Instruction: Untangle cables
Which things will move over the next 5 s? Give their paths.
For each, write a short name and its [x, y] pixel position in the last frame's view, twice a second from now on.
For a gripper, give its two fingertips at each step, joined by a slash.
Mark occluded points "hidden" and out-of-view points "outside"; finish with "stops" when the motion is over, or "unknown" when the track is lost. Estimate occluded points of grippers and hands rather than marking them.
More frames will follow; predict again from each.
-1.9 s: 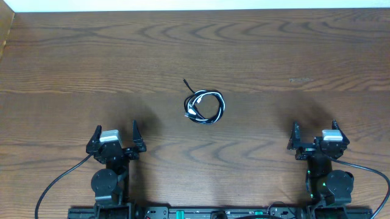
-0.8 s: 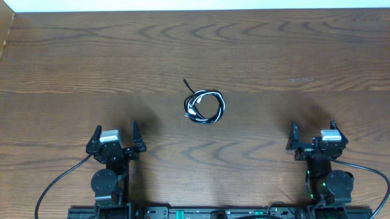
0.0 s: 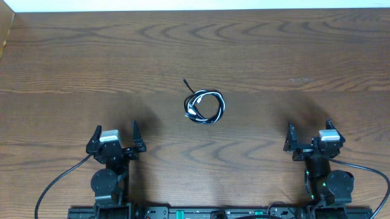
black cable: [204, 106] [204, 106] [204, 106] [204, 106] [204, 106] [205, 107] [211, 104] [219, 99] [226, 94] [225, 94] [224, 88]
white cable: [204, 107] [204, 107] [204, 107] [204, 107] [204, 107] [205, 109] [211, 104] [219, 98] [226, 92] [225, 91] [222, 84]
robot's left gripper: [102, 124]/[135, 121] [115, 107]/[148, 111] [138, 74]/[169, 81] [163, 71]/[190, 75] [196, 88]/[211, 95] [210, 88]/[223, 97] [210, 97]/[211, 98] [213, 75]/[214, 76] [217, 80]/[219, 81] [226, 83]/[227, 84] [215, 71]/[216, 71]
robot's right gripper: [289, 123]/[324, 121] [284, 117]/[318, 109] [271, 92]/[301, 83] [278, 69]/[306, 63] [280, 75]/[300, 72] [277, 75]/[297, 74] [276, 76]/[296, 75] [267, 77]/[283, 75] [237, 83]/[246, 82] [249, 90]/[255, 92] [248, 76]/[259, 79]

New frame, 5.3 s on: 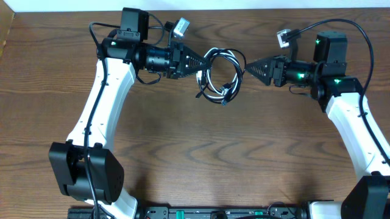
black cable: [222, 78] [221, 78] [219, 76] [218, 76] [211, 74] [207, 74] [207, 76] [209, 79] [214, 85] [203, 80] [202, 79]
white cable: [219, 74] [219, 74] [217, 72] [216, 72] [209, 70] [204, 69] [205, 71] [208, 75] [213, 82] [202, 77] [201, 76]
robot's left gripper: [210, 64]/[211, 64] [213, 65]/[213, 65] [215, 63]/[215, 63] [215, 63]/[215, 62] [212, 60]/[212, 59] [209, 56]/[209, 55] [208, 56]/[209, 55] [209, 63]/[209, 62] [218, 68]/[218, 68] [202, 61]/[203, 60] [204, 61]/[204, 60]
robot's right gripper: [247, 67]/[255, 64] [239, 62]/[247, 62] [263, 81]/[274, 86] [249, 61]/[259, 61] [238, 79]/[242, 79] [211, 96]/[218, 95] [211, 97]/[218, 95] [216, 89]/[224, 87] [219, 86]/[227, 85] [218, 94]/[225, 94] [216, 100]/[224, 99]

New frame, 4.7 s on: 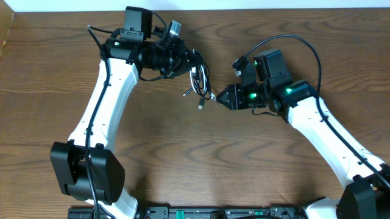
black cable: [200, 78] [203, 80] [207, 80] [213, 82] [216, 86] [217, 86] [220, 91] [221, 88] [220, 87] [223, 86] [222, 84]
white cable: [199, 75] [202, 77] [206, 77] [211, 79] [215, 83] [216, 84] [221, 88] [222, 85] stops
robot's left gripper: [202, 61]/[203, 60] [205, 61]/[205, 61] [208, 62]/[209, 61] [216, 66]/[217, 65] [218, 69]/[219, 69] [220, 70]/[221, 69] [226, 73]/[226, 73] [228, 70]/[228, 70] stops
robot's right gripper: [217, 99]/[224, 98] [216, 100]/[224, 99] [217, 99]/[224, 98] [218, 94]/[226, 93] [224, 85]/[232, 84] [226, 88]/[235, 88] [224, 87]/[233, 87] [225, 91]/[232, 91] [215, 84]/[222, 84] [226, 87]/[230, 88] [228, 85]/[228, 85]

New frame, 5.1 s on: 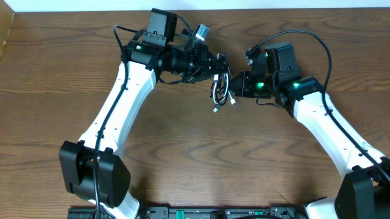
black cable: [221, 83] [222, 81] [217, 76] [221, 76] [222, 88] [238, 106] [228, 114] [218, 109] [218, 109] [221, 102] [224, 95]
white cable: [222, 84] [225, 81] [219, 77] [226, 80] [225, 92] [240, 108] [232, 116] [218, 110] [218, 110] [221, 106] [224, 101]
robot's left gripper: [227, 69]/[228, 68] [228, 69]/[228, 68] [225, 63]/[226, 63] [228, 64]/[228, 64] [228, 83]/[229, 83] [252, 107]/[252, 107] [236, 105]/[237, 106] [181, 95]/[193, 93] [201, 97]/[211, 99] [205, 98]/[210, 99] [218, 82]/[219, 82]
robot's right gripper: [228, 84]/[228, 84] [230, 78]/[230, 78] [204, 69]/[214, 71] [238, 70]/[250, 78] [262, 91]/[279, 98] [270, 97]/[290, 104] [271, 97]/[292, 104] [272, 94]/[293, 101] [272, 93]/[293, 100] [271, 94]/[292, 100] [259, 89]/[278, 92]

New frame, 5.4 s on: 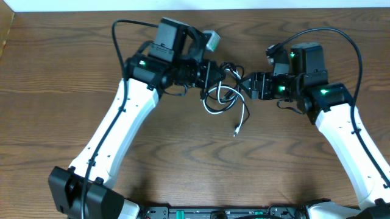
black cable: [226, 90] [227, 84] [231, 84] [224, 91] [214, 100] [213, 102] [212, 101] [210, 100] [212, 104] [215, 105] [210, 96]
white cable: [226, 98] [229, 92] [238, 94] [230, 99] [219, 102] [220, 102] [218, 102] [214, 103] [215, 109] [218, 111] [213, 100]
robot's left gripper: [225, 73]/[226, 74] [231, 66]/[232, 66] [191, 38]/[191, 38] [207, 75]/[209, 75] [204, 87]/[219, 86] [198, 104]/[211, 101] [199, 103]/[205, 102] [201, 96]/[202, 96] [218, 97]/[219, 97] [214, 91]/[215, 91] [216, 82]/[217, 82]
robot's right gripper: [239, 82]/[256, 82] [229, 75]/[240, 78] [248, 94]/[260, 98] [252, 97]/[252, 97] [253, 100]/[253, 100] [250, 100]/[259, 102] [250, 100]/[260, 102] [238, 88]/[250, 88] [229, 85]/[243, 77] [223, 91]/[234, 84] [212, 86]/[222, 87]

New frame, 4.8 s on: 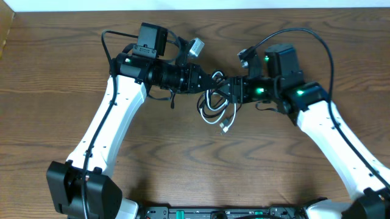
black cable: [214, 99] [216, 91] [225, 85] [237, 96] [249, 108] stops
white cable: [218, 105] [217, 99] [223, 96] [240, 106] [258, 116] [256, 116] [253, 115] [249, 114] [246, 115] stops
robot's left gripper: [216, 83]/[217, 83] [220, 73]/[220, 73] [209, 67]/[209, 67] [195, 64]/[196, 64] [209, 79]/[226, 78] [226, 97]/[247, 95] [230, 94]/[248, 92] [223, 103]/[234, 104] [216, 107]/[224, 108] [225, 104]/[238, 106] [215, 92]/[228, 92]
robot's right gripper: [216, 88]/[227, 88] [211, 81]/[221, 83] [227, 91]/[229, 91] [246, 99]/[247, 99] [262, 112]/[263, 112] [262, 113]/[263, 113] [262, 112]/[263, 112] stops

